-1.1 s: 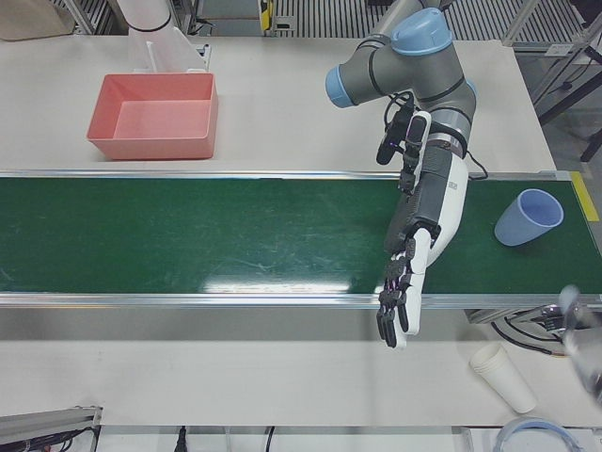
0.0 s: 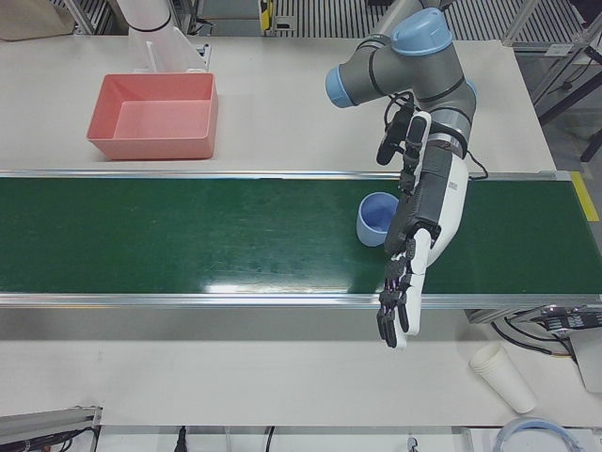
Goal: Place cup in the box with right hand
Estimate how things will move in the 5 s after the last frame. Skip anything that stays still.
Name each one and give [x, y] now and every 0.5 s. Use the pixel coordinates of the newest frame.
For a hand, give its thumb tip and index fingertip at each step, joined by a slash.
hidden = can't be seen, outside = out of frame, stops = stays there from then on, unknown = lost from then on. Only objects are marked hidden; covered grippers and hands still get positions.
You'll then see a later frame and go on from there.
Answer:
blue plastic cup: [380, 219] [311, 218] [240, 217] [168, 217] [106, 217] hidden hidden hidden hidden hidden hidden

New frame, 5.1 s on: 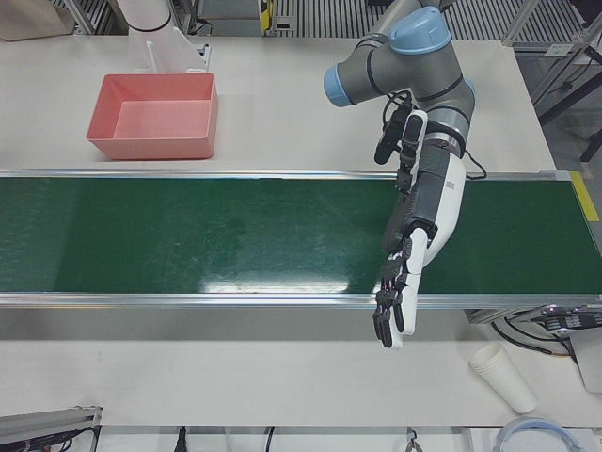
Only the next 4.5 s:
blue plastic cup: hidden hidden hidden hidden hidden [69, 62] [114, 97] [132, 111] [128, 109] [125, 107]
left robot hand: outside outside outside outside outside [72, 52]/[99, 73] [89, 52]/[109, 85] outside outside outside

